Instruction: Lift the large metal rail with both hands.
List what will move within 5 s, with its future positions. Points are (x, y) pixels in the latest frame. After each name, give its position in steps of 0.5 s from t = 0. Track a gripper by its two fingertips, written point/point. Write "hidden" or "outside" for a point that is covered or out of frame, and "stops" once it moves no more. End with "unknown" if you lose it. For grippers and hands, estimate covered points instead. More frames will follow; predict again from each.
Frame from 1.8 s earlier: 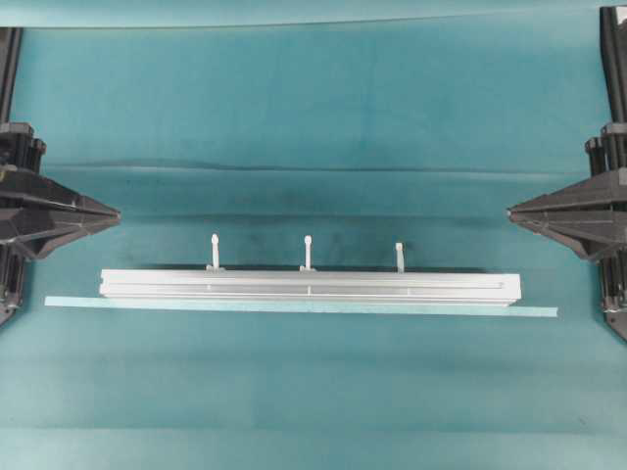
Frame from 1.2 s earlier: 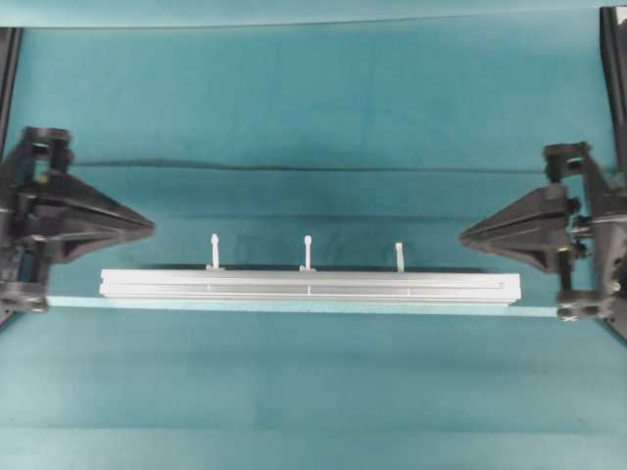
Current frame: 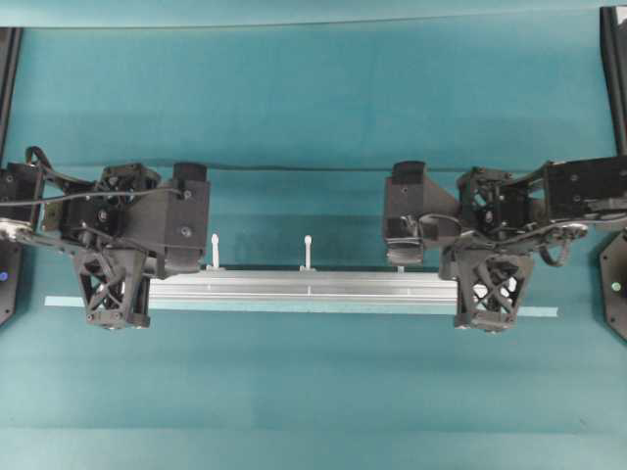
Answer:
large silver metal rail: (310, 287) (310, 287) (310, 287) (310, 287) (310, 287) (310, 287) (310, 287) (308, 285) (314, 271) (317, 254) (321, 236)
left gripper: (194, 266)/(194, 272) (194, 252)/(190, 285) (201, 255)/(197, 301) (206, 258)/(202, 312) (208, 261)/(204, 316) (208, 261)/(204, 316) (206, 273)/(204, 298) (202, 271)/(200, 297) (194, 258)/(192, 285) (183, 241)/(181, 271) (166, 218)/(163, 251)
right gripper: (421, 267)/(421, 273) (419, 254)/(420, 297) (417, 254)/(419, 306) (414, 257)/(418, 313) (412, 261)/(416, 317) (411, 261)/(414, 316) (413, 276)/(414, 301) (414, 273)/(415, 299) (431, 258)/(432, 286) (449, 241)/(450, 272) (485, 224)/(486, 260)

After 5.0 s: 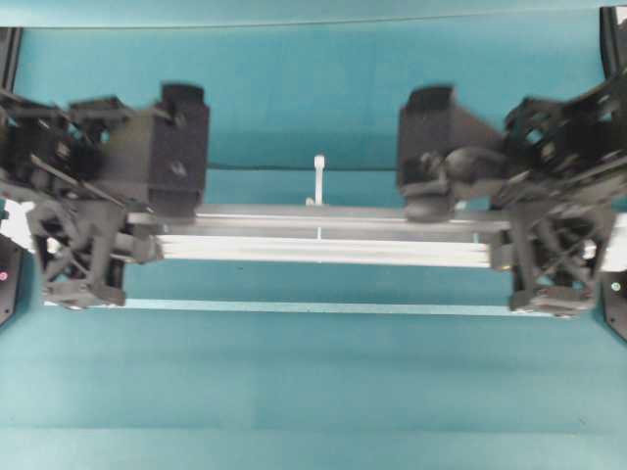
large silver metal rail: (321, 236) (326, 232) (330, 227) (340, 219) (338, 229) (330, 246) (320, 257) (316, 268) (312, 277) (315, 284) (311, 286)
left gripper: (166, 217)/(163, 251) (160, 209)/(157, 244) (155, 200)/(151, 237) (169, 196)/(165, 234) (187, 210)/(184, 244) (197, 233)/(195, 262) (197, 243)/(195, 271) (199, 253)/(197, 280) (202, 262)/(200, 289) (208, 271)/(206, 296) (206, 274)/(204, 298)
right gripper: (485, 224)/(486, 259) (501, 224)/(501, 261) (517, 223)/(515, 263) (515, 209)/(515, 248) (494, 217)/(495, 251) (463, 236)/(464, 265) (445, 248)/(446, 275) (432, 259)/(433, 285) (423, 269)/(423, 295) (421, 275)/(422, 299) (416, 277)/(417, 301)

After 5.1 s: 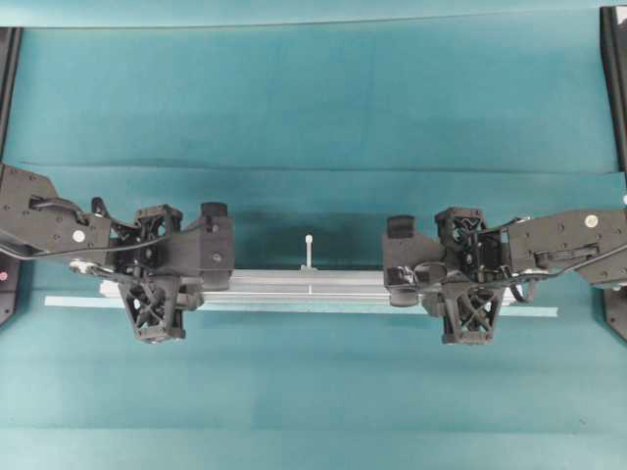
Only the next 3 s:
left gripper: (206, 274)/(204, 299) (204, 274)/(202, 298) (203, 273)/(201, 298) (203, 273)/(201, 298) (203, 271)/(201, 299) (203, 259)/(199, 302) (189, 237)/(187, 290)
right gripper: (415, 277)/(416, 302) (414, 277)/(415, 302) (412, 277)/(413, 302) (413, 276)/(414, 302) (414, 274)/(415, 302) (418, 263)/(419, 307) (430, 228)/(426, 283)

